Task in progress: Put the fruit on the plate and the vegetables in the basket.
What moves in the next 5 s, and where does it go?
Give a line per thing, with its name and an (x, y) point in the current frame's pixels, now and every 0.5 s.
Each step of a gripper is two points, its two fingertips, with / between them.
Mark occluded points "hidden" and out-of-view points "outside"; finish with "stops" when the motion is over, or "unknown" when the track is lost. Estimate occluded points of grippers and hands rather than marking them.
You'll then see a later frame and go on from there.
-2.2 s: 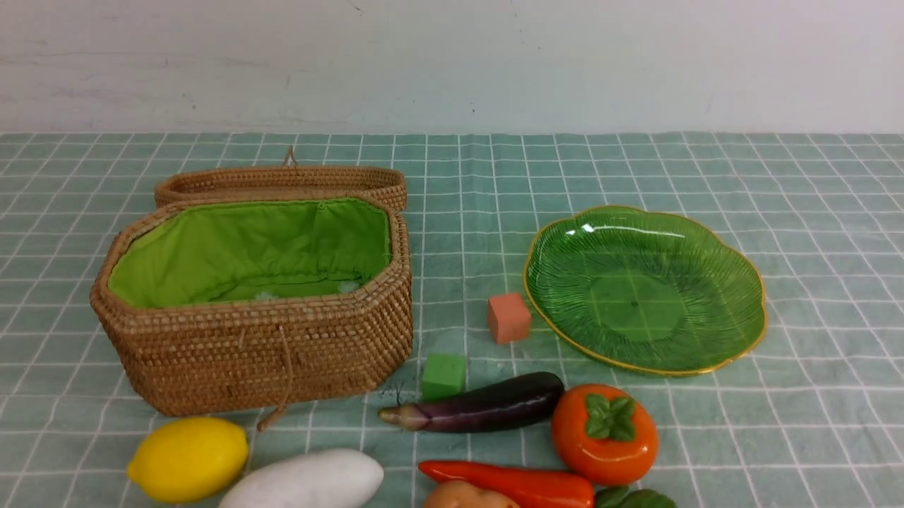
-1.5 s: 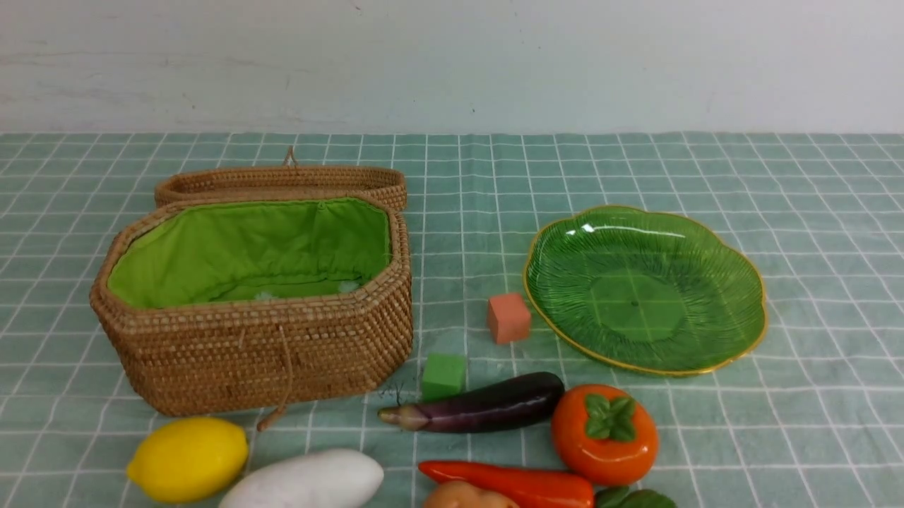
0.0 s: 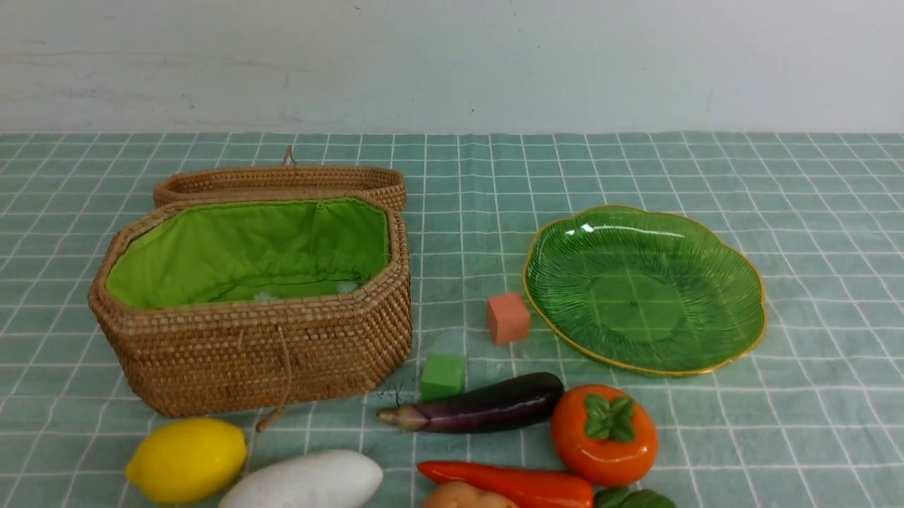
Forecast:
yellow lemon: (188, 459) (188, 459) (188, 459) (188, 459) (188, 459) (184, 456) (174, 441) (169, 369) (251, 238) (416, 200) (519, 246)
robot's left gripper: outside outside outside/(26, 338) (75, 433)/(132, 444) (146, 403)/(181, 465) (182, 427)/(215, 483) (179, 435)/(210, 489) (132, 378)/(171, 439) (175, 195)/(224, 248) (496, 177)/(536, 224) (621, 242)/(671, 269)

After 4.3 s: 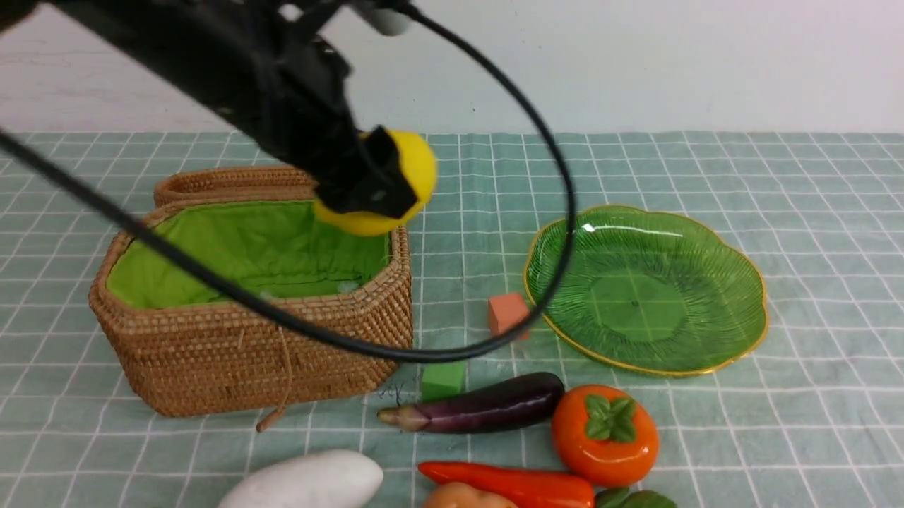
yellow lemon: (374, 182) (477, 228) (580, 274) (627, 299) (631, 302) stops
white radish with leaves: (299, 485) (299, 485) (299, 485) (299, 485) (299, 485) (299, 485) (299, 485) (299, 485) (263, 450) (191, 159) (254, 240)
robot's left gripper: (363, 157)/(406, 205) (617, 223)/(663, 260) (608, 276)/(658, 299) (601, 277)/(662, 304) (424, 154)/(477, 183) (221, 340)/(266, 389) (238, 406)/(286, 473) (265, 476)/outside (248, 454)/(268, 503) (181, 144)/(207, 204) (269, 191)/(298, 252)

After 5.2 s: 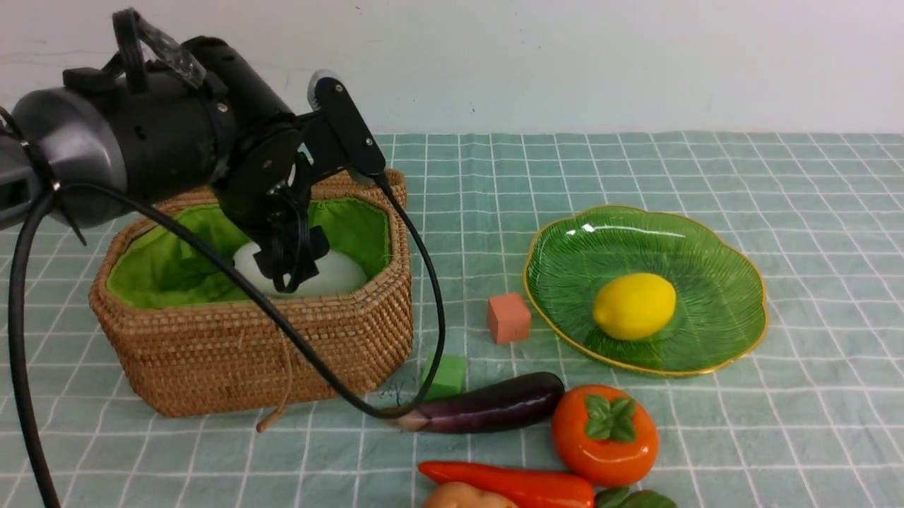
brown potato: (469, 502) (469, 502) (469, 502) (469, 502) (471, 504) (475, 507) hidden (397, 456) (369, 351) (262, 243) (265, 240)
robot's left gripper: (258, 184)/(294, 252) (178, 224)/(227, 277) (383, 438)/(411, 505) (512, 467)/outside outside outside outside (419, 480)/outside (389, 240)/(408, 304) (239, 176)/(278, 219) (274, 206)/(315, 241)

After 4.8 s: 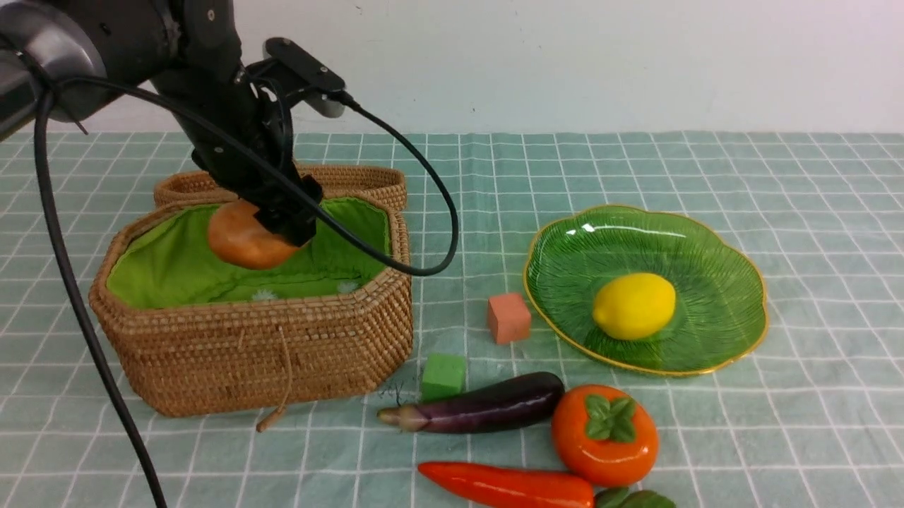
brown potato: (256, 234) (278, 254) (298, 277) hidden (298, 277) (298, 277) (298, 277) hidden (298, 277) (298, 277) (306, 292)
orange carrot with leaves: (540, 490) (540, 490) (540, 490) (540, 490) (540, 490) (539, 490) (538, 481) (513, 404) (313, 235) (268, 231) (275, 282)
robot's left gripper: (264, 199)/(304, 236) (271, 215)/(319, 255) (402, 217)/(424, 274) (487, 446)/(480, 507) (508, 453)/outside (510, 485)/outside (503, 488)/outside (490, 387)/(488, 424) (269, 196)/(281, 227) (239, 237)/(250, 263) (229, 229)/(265, 281)

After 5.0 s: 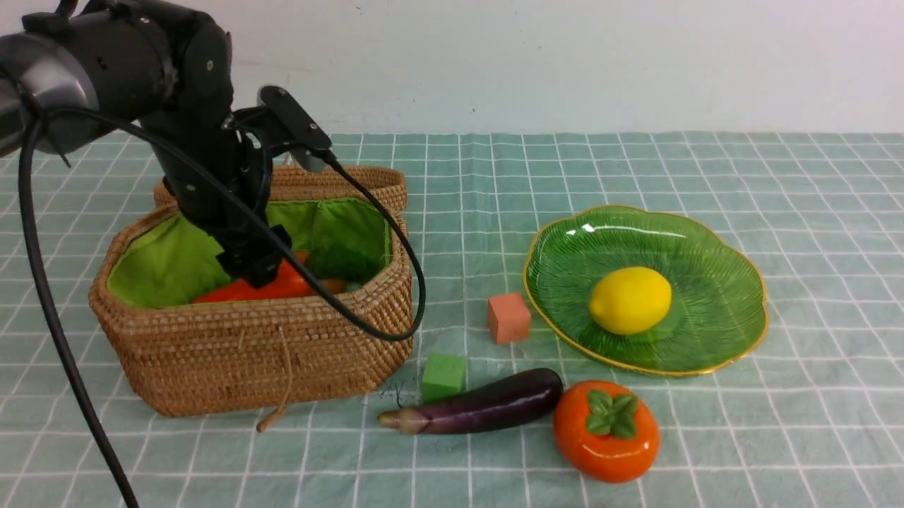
robot's left gripper: (227, 227)/(265, 279) (126, 129)/(166, 168) outside outside outside outside outside outside stops

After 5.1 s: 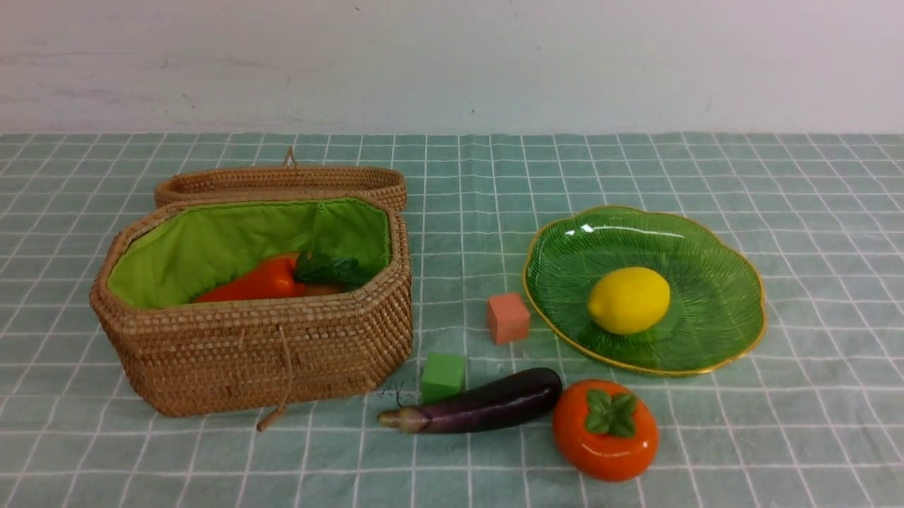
pink peach: hidden hidden hidden hidden hidden hidden hidden (571, 436) (657, 343) (717, 278) (709, 285)
robot's right gripper: outside outside outside/(741, 470) outside outside outside outside outside/(611, 464) (690, 257)/(760, 251) (686, 274)/(749, 273) (686, 269)/(755, 270)

